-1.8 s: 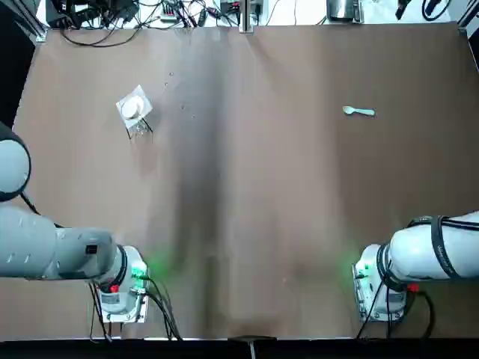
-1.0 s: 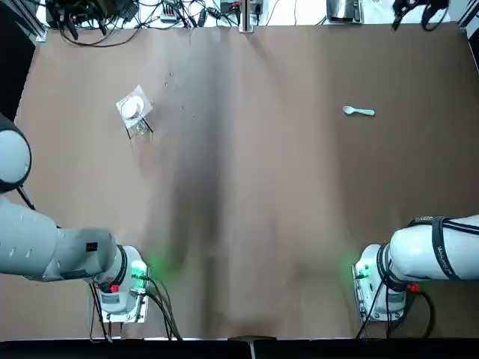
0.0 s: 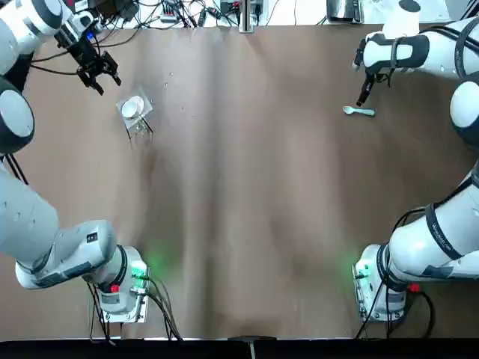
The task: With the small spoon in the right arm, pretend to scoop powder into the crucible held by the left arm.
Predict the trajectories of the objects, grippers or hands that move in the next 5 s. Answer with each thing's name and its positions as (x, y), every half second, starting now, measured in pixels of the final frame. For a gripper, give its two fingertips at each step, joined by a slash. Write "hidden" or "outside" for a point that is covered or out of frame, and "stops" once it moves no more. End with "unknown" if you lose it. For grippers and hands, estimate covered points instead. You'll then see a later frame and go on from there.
small white crucible: (130, 110) (130, 110) (130, 110) (130, 110) (131, 109) (134, 104) (150, 89) (182, 76) (200, 72) stops
small pale green spoon: (358, 111) (358, 111) (358, 111) (363, 113) (363, 113) (363, 113) (363, 113) (363, 112) (362, 111) (347, 117) (314, 123)
left gripper: (102, 93)/(120, 84) (114, 103)/(130, 94) (117, 109)/(131, 102) (122, 113)/(130, 107) (124, 112)/(128, 109) (127, 108)/(129, 105) (144, 94)/(147, 91) (176, 82)/(178, 79) (194, 80)/(197, 77) (198, 79)/(201, 76) (198, 78)/(201, 75)
right gripper: (358, 105)/(361, 98) (364, 107)/(368, 102) (364, 112)/(368, 108) (368, 113)/(372, 110) (370, 114)/(372, 111) (372, 115)/(373, 112) (372, 116)/(374, 113) (372, 115)/(373, 112) (371, 115)/(372, 112) (355, 122)/(356, 119) (320, 129)/(322, 126)

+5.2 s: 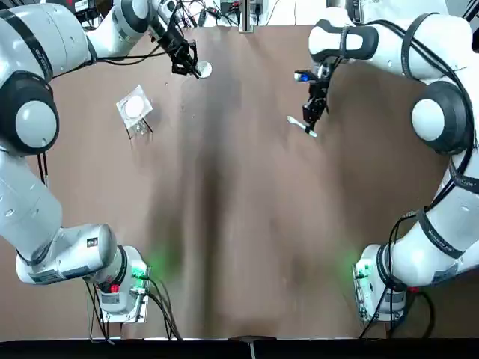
small white crucible: (203, 70) (202, 69) (201, 69) (204, 70) (213, 72) (228, 76) (240, 79) (243, 78) (244, 77) (230, 73) (210, 69)
small pale green spoon: (302, 126) (283, 137) (275, 128) (274, 107) (273, 83) (266, 77) (255, 78) (248, 81) (246, 81) (264, 81) (290, 82)
left gripper: (198, 78)/(201, 75) (197, 78)/(200, 75) (196, 77)/(199, 74) (199, 78)/(202, 75) (208, 80)/(211, 77) (222, 84)/(225, 82) (234, 87)/(237, 85) (238, 86)/(241, 83) (238, 85)/(241, 82) (224, 81)/(227, 79) (204, 76)/(207, 74)
right gripper: (307, 132)/(308, 129) (286, 143)/(288, 140) (277, 135)/(279, 133) (274, 115)/(277, 114) (274, 93)/(277, 92) (266, 87)/(269, 86) (256, 86)/(260, 87) (247, 88)/(251, 91) (245, 88)/(249, 91) (265, 88)/(268, 89) (292, 88)/(295, 88)

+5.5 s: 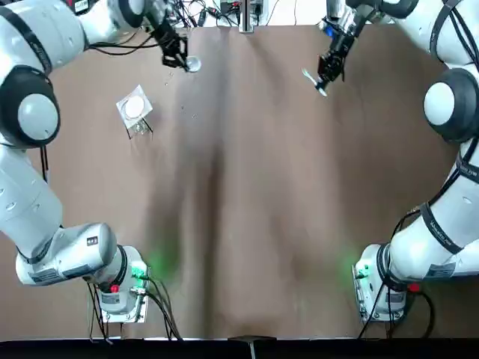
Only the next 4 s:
small white crucible: (192, 64) (160, 81) (139, 94) (135, 101) (133, 106) stops
small pale green spoon: (314, 82) (335, 97) (350, 106) (356, 107) stops
left gripper: (186, 71)/(189, 69) (154, 87)/(157, 85) (133, 99)/(136, 97) (130, 105)/(133, 103) (126, 110)/(131, 106) (123, 107)/(132, 100) (104, 78)/(120, 73) (104, 51)/(126, 46) (113, 28)/(138, 21)
right gripper: (317, 88)/(320, 86) (341, 102)/(343, 99) (358, 111)/(360, 107) (366, 111)/(367, 108) (369, 113)/(370, 108) (370, 104)/(370, 93) (364, 84)/(363, 72) (364, 58)/(363, 44) (366, 31)/(365, 14)

